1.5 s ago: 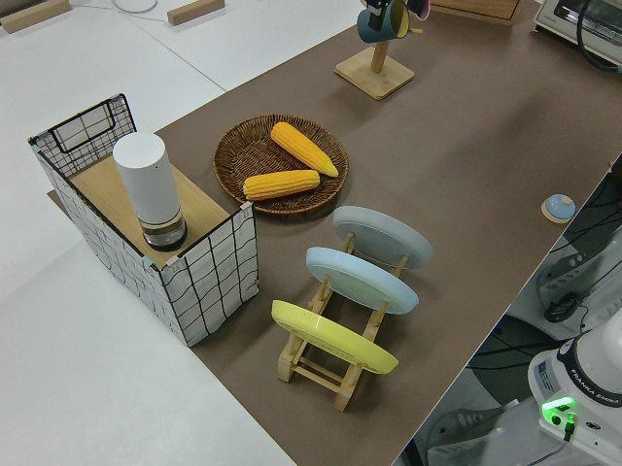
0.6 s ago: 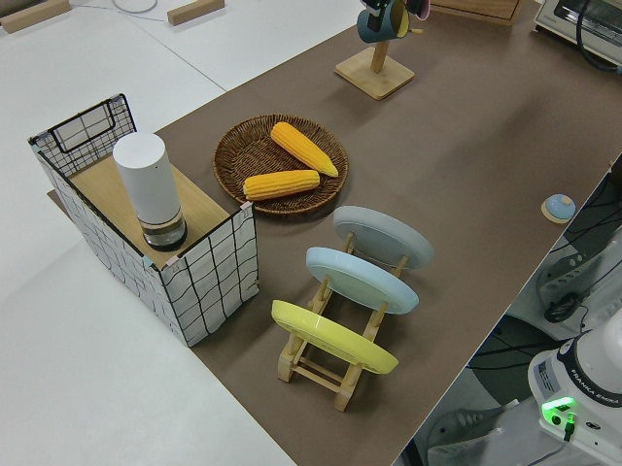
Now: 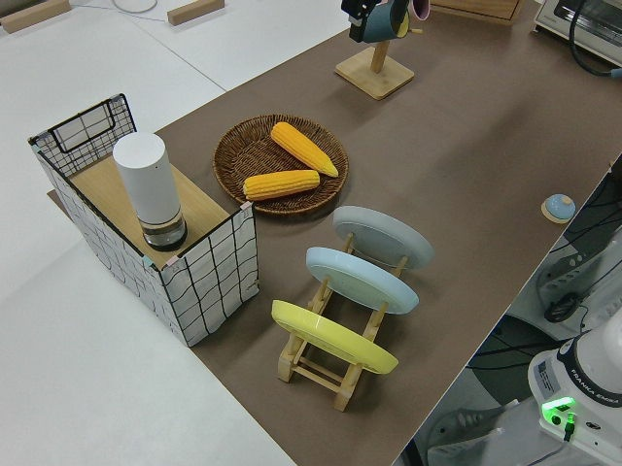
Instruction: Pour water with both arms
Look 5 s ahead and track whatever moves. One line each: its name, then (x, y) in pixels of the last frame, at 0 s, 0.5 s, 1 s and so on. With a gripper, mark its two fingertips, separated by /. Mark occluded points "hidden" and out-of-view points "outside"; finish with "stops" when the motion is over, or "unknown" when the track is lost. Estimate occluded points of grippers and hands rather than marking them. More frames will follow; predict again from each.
white bottle with clear base: (152, 191) (152, 191) (152, 191) (152, 191) (152, 191) (152, 191) (151, 191) (150, 189) (148, 187) (148, 182) (173, 137)
robot's left gripper: (394, 23)/(356, 40) (342, 61)/(294, 80) (295, 112)/(240, 138) (239, 164)/(174, 191) (199, 163)/(136, 194) (190, 165)/(133, 200) (180, 172)/(126, 208) (177, 179)/(124, 215) (165, 183)/(130, 207) (165, 180)/(130, 204) (168, 143)/(133, 168)
robot's right gripper: outside outside outside outside/(422, 10) outside outside outside outside outside outside outside

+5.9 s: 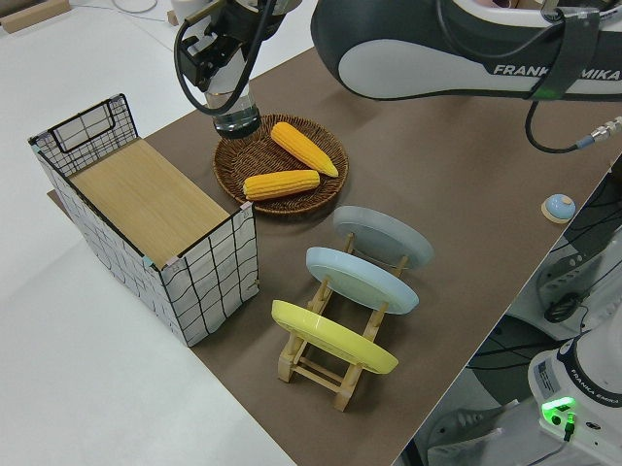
white bottle with clear base: (216, 59) (285, 67) (355, 76) (371, 80) (379, 85) (387, 88) (392, 83) (397, 79) (411, 82) (439, 96) (466, 110)
pink mug: (499, 8) (482, 51) (466, 95) (449, 113) (433, 127) (420, 139) stops
robot's left gripper: (233, 61)/(199, 84) (319, 50)/(291, 69) (370, 79)/(348, 97) (382, 95)/(362, 114) (385, 97)/(365, 116) (394, 89)/(375, 108) (396, 88)/(377, 106) (403, 82)/(384, 99) (417, 75)/(397, 90) (446, 92)/(425, 104) (477, 113)/(457, 126)
robot's right gripper: outside (489, 49)/(488, 50) (480, 87)/(479, 87) (458, 123)/(456, 123) (439, 125)/(437, 125) (439, 118)/(425, 120) (455, 83)/(432, 85) outside outside outside outside

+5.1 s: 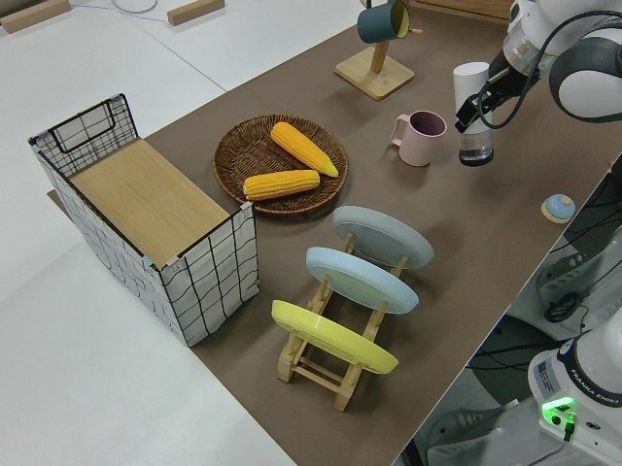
white bottle with clear base: (473, 114) (473, 128) (469, 133) (465, 137) (466, 137) (468, 137) (466, 136) (463, 135) (462, 132) (461, 129) (466, 121)
robot's left gripper: (480, 117)/(460, 130) (480, 131)/(461, 143) (476, 135)/(456, 147) (471, 142)/(451, 154) (470, 138)/(450, 150) (477, 136)/(457, 148) (475, 139)/(455, 152) (472, 136)/(453, 149) (470, 137)/(451, 149) (471, 130)/(453, 142) (477, 120)/(458, 132)

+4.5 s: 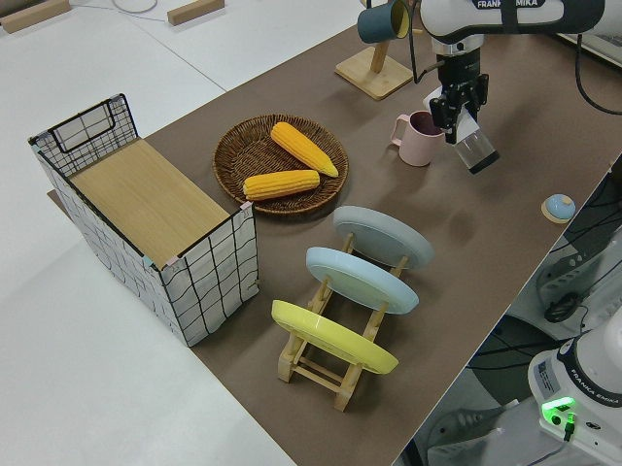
white bottle with clear base: (461, 129) (466, 122) (468, 123) (469, 127) (470, 130) (466, 130) (466, 134) (467, 139) (468, 144) (420, 107) (371, 70)
robot's left gripper: (471, 130)/(452, 143) (477, 119)/(458, 132) (477, 129)/(459, 141) (482, 130)/(463, 142) (480, 132)/(462, 144) (477, 133)/(459, 145) (471, 129)/(453, 141) (473, 134)/(456, 145) (475, 145)/(458, 157) (479, 150)/(462, 163) (419, 99)/(402, 116)

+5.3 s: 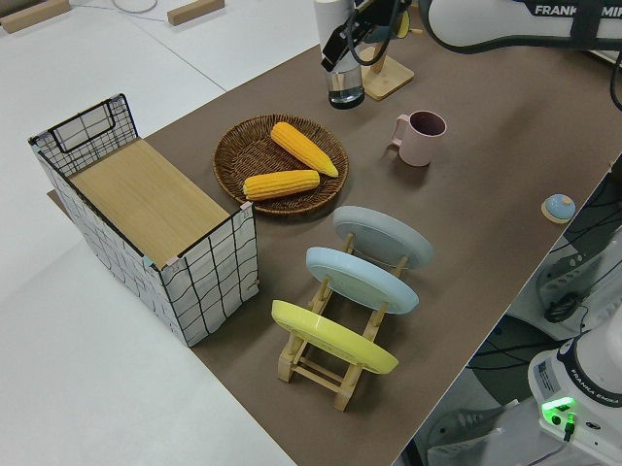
white bottle with clear base: (339, 46) (211, 33) (181, 69) (159, 109) (139, 145) (141, 153) (142, 161) (143, 166) stops
robot's left gripper: (353, 52)/(333, 69) (228, 34)/(200, 51) (149, 68)/(114, 85) (139, 122)/(103, 144) (158, 144)/(124, 166) (157, 158)/(123, 181) (165, 155)/(118, 186) (181, 149)/(131, 183) (218, 137)/(166, 170) (256, 93)/(208, 121) (299, 80)/(255, 103)

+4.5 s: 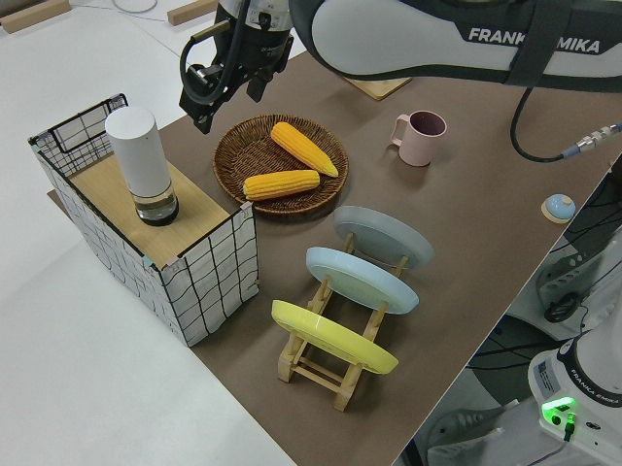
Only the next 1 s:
robot's left gripper: (252, 97)/(204, 126) (296, 80)/(253, 104) (328, 66)/(288, 86)

